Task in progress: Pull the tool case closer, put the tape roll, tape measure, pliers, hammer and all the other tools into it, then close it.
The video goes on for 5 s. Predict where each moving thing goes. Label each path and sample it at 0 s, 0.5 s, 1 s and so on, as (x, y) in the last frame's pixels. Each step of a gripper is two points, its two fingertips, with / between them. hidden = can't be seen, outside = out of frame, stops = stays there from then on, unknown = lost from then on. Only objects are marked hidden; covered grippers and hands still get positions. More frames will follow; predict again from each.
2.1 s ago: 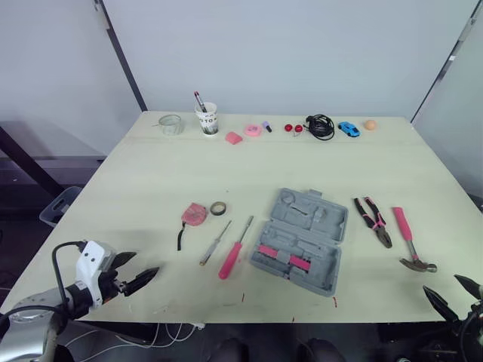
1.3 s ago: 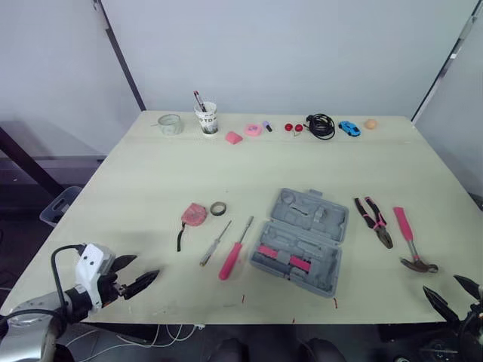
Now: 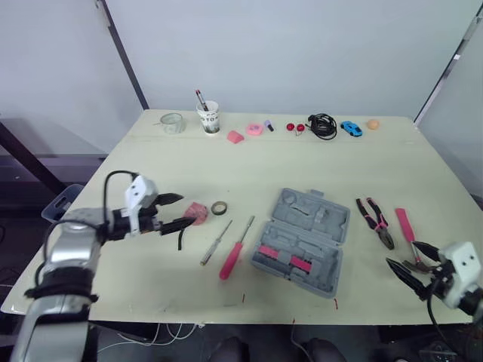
grey tool case: (301, 242) (301, 242) (301, 242) (301, 242) (301, 242) (301, 242) (301, 243) (300, 245) (301, 250) (303, 256) (302, 261)
left gripper: (184, 197)/(198, 219) (244, 191)/(251, 210) (258, 209)/(262, 213) (265, 216)/(266, 219) (269, 219)/(270, 220) (273, 219)/(274, 221) (272, 221)/(273, 222) (270, 225)/(270, 227) (269, 233)/(269, 235) (270, 241)/(270, 242) (267, 248)/(267, 250)
right gripper: (386, 258)/(411, 241) (358, 236)/(368, 229) (358, 246)/(361, 243) (343, 249)/(344, 246) (337, 246)/(338, 244) (337, 246)/(338, 244) (336, 245)/(337, 244) (336, 246)/(336, 245) (336, 251)/(337, 249) (338, 256)/(338, 255) (337, 258)/(337, 257)

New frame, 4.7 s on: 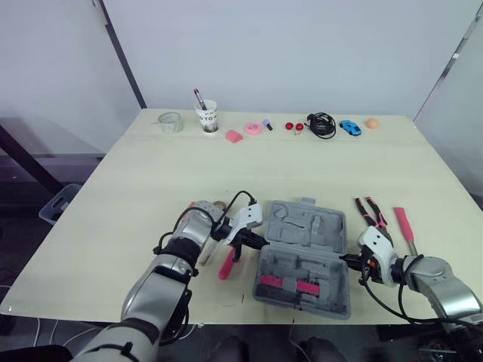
grey tool case: (304, 258) (301, 262) (299, 265) (295, 270) (291, 274) (288, 277) (288, 284) (289, 288) stops
left gripper: (270, 243)/(270, 244) (265, 251)/(265, 253) (263, 255)/(263, 257) (259, 259)/(259, 262) (254, 264)/(254, 266) (251, 267)/(251, 269) (250, 274)/(250, 276) (250, 277)/(250, 279) stops
right gripper: (339, 258)/(339, 256) (335, 258)/(336, 257) (333, 260)/(333, 258) (330, 265)/(330, 263) (326, 269)/(327, 268) (324, 273)/(325, 271) (324, 279)/(325, 277) (326, 283)/(326, 281) stops

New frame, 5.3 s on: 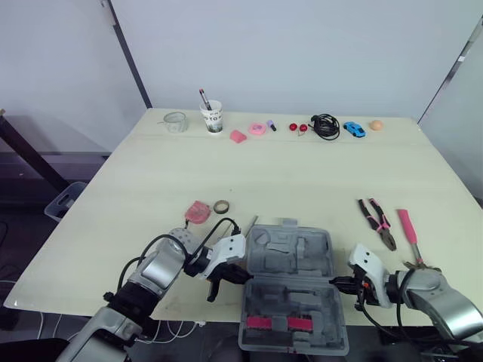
left gripper: (254, 276)/(254, 278) (254, 274)/(254, 277) (254, 274)/(254, 276) (253, 275)/(253, 276) (253, 275)/(253, 277) (239, 252)/(240, 254) (210, 226)/(214, 232) (160, 243)/(174, 252) (125, 266)/(153, 278) (153, 243)/(174, 254) (181, 220)/(195, 230)
right gripper: (328, 283)/(329, 281) (328, 281)/(328, 280) (328, 281)/(328, 280) (328, 281)/(329, 280) (329, 281)/(330, 279) (347, 266)/(348, 263) (374, 248)/(381, 243) (411, 267)/(430, 259) (430, 296)/(460, 286) (392, 273)/(414, 253) (353, 250)/(367, 219)

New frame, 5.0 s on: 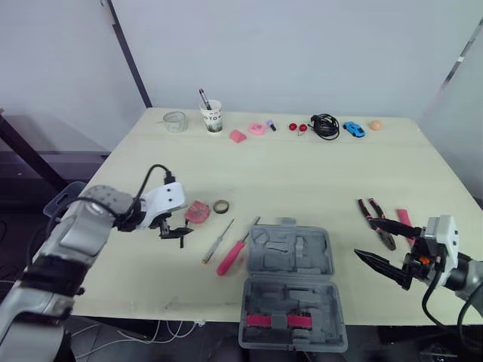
black tape roll: (221, 207) (221, 207) (221, 207) (221, 207) hidden (242, 207) (260, 227) (260, 235) stops
left gripper: (181, 220)/(195, 230) (202, 207)/(204, 222) (217, 206)/(212, 223) (221, 205)/(214, 222) (225, 204)/(221, 213) (244, 204)/(240, 213) (263, 224)/(258, 234) (263, 231)/(257, 243) (263, 232)/(258, 244) (264, 231)/(258, 244) (267, 227)/(262, 241)
right gripper: (353, 250)/(367, 219) (352, 260)/(365, 229) (354, 259)/(366, 227) (354, 261)/(365, 228) (353, 260)/(362, 225) (355, 261)/(363, 225) (356, 262)/(365, 227) (357, 264)/(366, 228) stops

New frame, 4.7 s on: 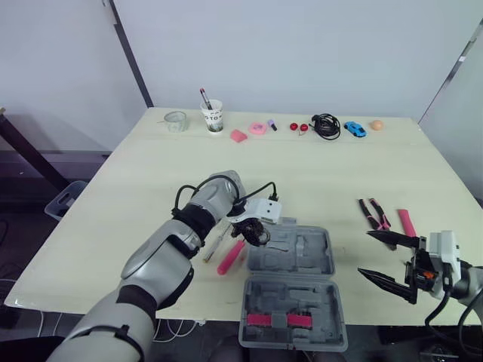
left gripper: (266, 231)/(258, 246) (268, 224)/(264, 238) (267, 222)/(265, 236) (266, 223)/(267, 236) (266, 227)/(267, 240) (259, 207)/(261, 219) (193, 205)/(203, 215) (145, 258)/(158, 263) (126, 251)/(156, 258) (154, 241)/(175, 244) (181, 230)/(193, 231)
right gripper: (357, 268)/(366, 232) (357, 266)/(367, 231) (355, 265)/(366, 231) (353, 265)/(366, 231) (352, 265)/(365, 233) (351, 259)/(365, 227) (380, 244)/(403, 225) (415, 275)/(443, 261) (423, 281)/(452, 268) (382, 267)/(401, 243) (340, 253)/(349, 217)

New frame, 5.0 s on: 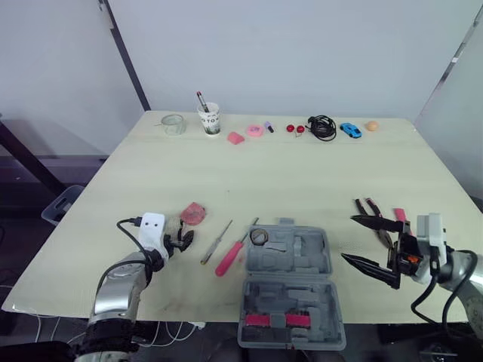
pink tape measure: (192, 215) (186, 231) (181, 247) (175, 263) (176, 271) (176, 278) (178, 279) (178, 280) (182, 278) (181, 267) (224, 233)
left gripper: (181, 230)/(193, 231) (178, 247)/(188, 248) (176, 265)/(183, 265) (173, 282)/(178, 283) (170, 289)/(181, 298) (167, 296)/(184, 313) (160, 271)/(175, 298) (173, 266)/(187, 295) (183, 264)/(194, 289) (186, 252)/(192, 280) (233, 219)/(229, 248)
right gripper: (340, 253)/(349, 217) (339, 256)/(347, 219) (338, 259)/(345, 221) (337, 262)/(343, 223) (339, 272)/(341, 230) (341, 282)/(339, 238) (339, 281)/(337, 237) (337, 278)/(337, 234) (337, 276)/(337, 233) (336, 271)/(337, 229) (321, 238)/(331, 210)

